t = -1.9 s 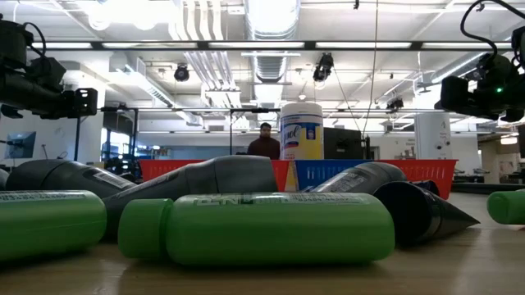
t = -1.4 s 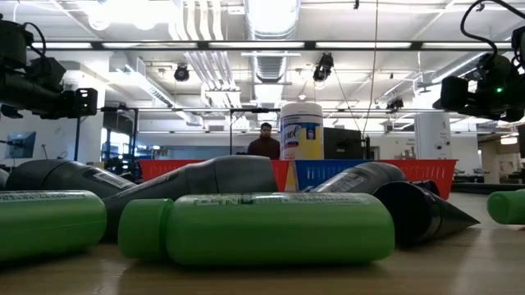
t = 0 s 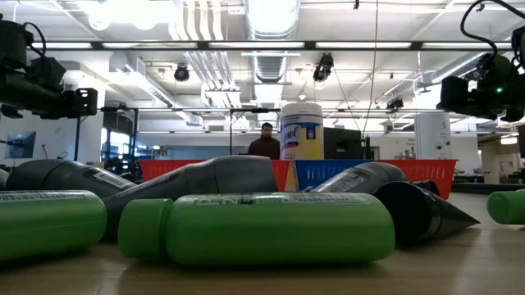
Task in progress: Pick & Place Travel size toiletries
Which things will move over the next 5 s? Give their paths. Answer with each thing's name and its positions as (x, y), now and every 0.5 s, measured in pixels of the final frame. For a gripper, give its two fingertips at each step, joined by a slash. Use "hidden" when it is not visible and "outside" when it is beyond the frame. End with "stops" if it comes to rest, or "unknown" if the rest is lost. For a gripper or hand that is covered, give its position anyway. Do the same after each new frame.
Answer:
robot's right gripper: (436, 108)/(454, 112) (437, 108)/(453, 112) (436, 108)/(454, 112) (435, 107)/(456, 113) (433, 107)/(457, 113) (441, 101)/(462, 120) (418, 33)/(410, 63) (384, 42)/(391, 81) (493, 53)/(495, 117) outside outside

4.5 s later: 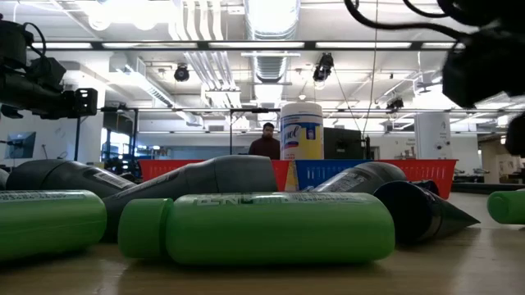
green travel bottle: (515, 206) (513, 206) (510, 206) (511, 205) (512, 205) (512, 205) (505, 196) (471, 152) (419, 143) hidden hidden
robot's right gripper: outside outside outside outside outside outside outside (496, 161)/(503, 164) (397, 133)/(414, 138) (388, 163)/(410, 169) (363, 136)/(393, 147)

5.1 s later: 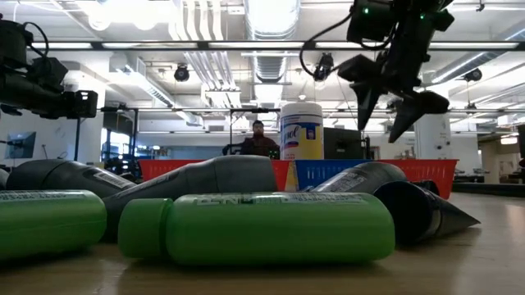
robot's left gripper: (79, 115)/(86, 115) (86, 119)/(90, 112) (109, 80)/(112, 74) (161, 90)/(164, 83) (158, 85)/(159, 74) (110, 103)/(110, 90) (21, 93)/outside (8, 95)/outside (3, 132)/outside (54, 148)/outside (6, 181)/outside
robot's right gripper: (360, 130)/(389, 142) (360, 129)/(387, 141) (361, 128)/(387, 141) (361, 126)/(388, 141) (364, 125)/(386, 140) (366, 125)/(385, 140) (367, 124)/(384, 141) (376, 128)/(389, 142) (380, 129)/(391, 142) stops

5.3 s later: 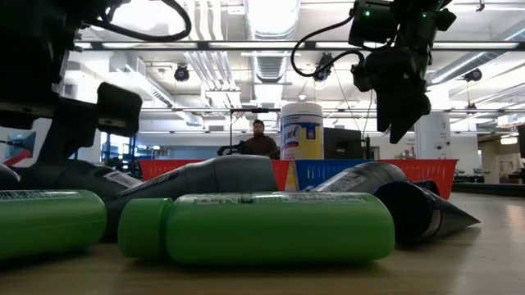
dark gray travel bottle: (4, 180) (8, 178) (34, 159) (123, 102) hidden hidden hidden hidden hidden hidden hidden
gray bottle with barcode label: (84, 185) (96, 184) (102, 184) (108, 184) stops
robot's left gripper: (21, 200)/outside (11, 219)/outside (37, 188)/outside (169, 112)/(185, 95) (180, 144)/(198, 134) (174, 167)/(198, 158) (203, 121)/(217, 107) (161, 106)/(126, 92) (146, 146)/(95, 135) (142, 181)/(96, 173) (137, 208)/(77, 209)
robot's right gripper: (380, 131)/(392, 143) (380, 131)/(392, 143) (382, 132)/(392, 143) (378, 134)/(386, 144) (373, 136)/(382, 143) (372, 136)/(383, 143) (372, 136)/(382, 143) (373, 136)/(384, 144) (377, 137)/(388, 145) (382, 140)/(389, 147) (394, 151)/(399, 156)

